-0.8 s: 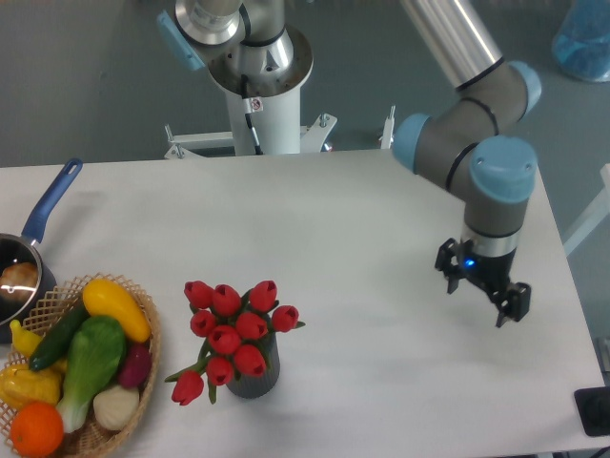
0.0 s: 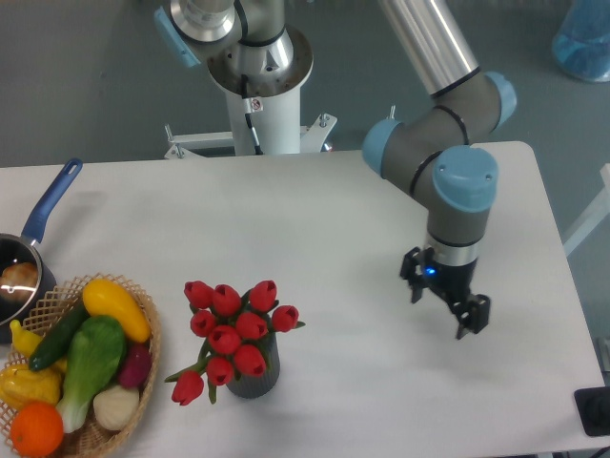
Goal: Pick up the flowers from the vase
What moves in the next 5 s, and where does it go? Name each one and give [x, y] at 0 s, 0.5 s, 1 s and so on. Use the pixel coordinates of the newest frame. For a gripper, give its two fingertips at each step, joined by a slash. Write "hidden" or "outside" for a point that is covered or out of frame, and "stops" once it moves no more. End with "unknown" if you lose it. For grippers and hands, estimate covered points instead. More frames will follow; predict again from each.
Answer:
red tulip bouquet: [234, 339] [234, 339] [234, 339] [234, 339] [234, 339] [234, 339] [238, 335] [245, 326] [252, 318] [248, 301] [268, 276]
dark gray ribbed vase: [247, 351] [247, 351] [247, 351] [247, 351] [247, 351] [247, 351] [245, 350] [242, 346] [238, 343] stops
gripper: [466, 325]/[424, 293] [393, 338]/[351, 306] [337, 317]/[291, 284] [310, 318]/[259, 282] [304, 331]/[253, 292] [285, 340]/[236, 298] [267, 337]/[231, 304] [249, 321]/[249, 321] [258, 293]/[258, 293] [248, 275]/[248, 275] [253, 249]/[253, 249]

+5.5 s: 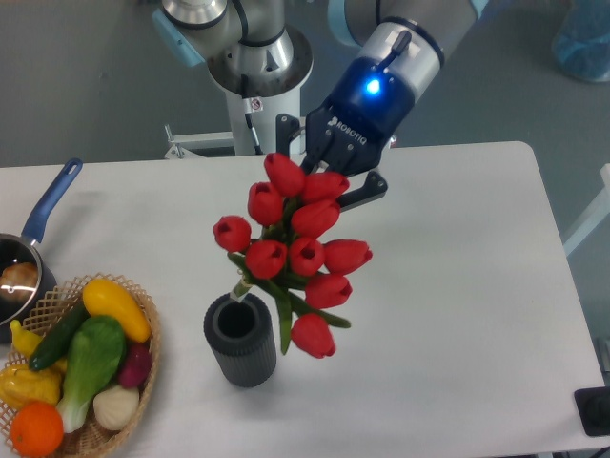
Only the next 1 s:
red tulip bouquet: [292, 251] [435, 241] [540, 239]
gripper: [282, 228]/[282, 228] [409, 214]/[409, 214] [527, 225]/[527, 225]

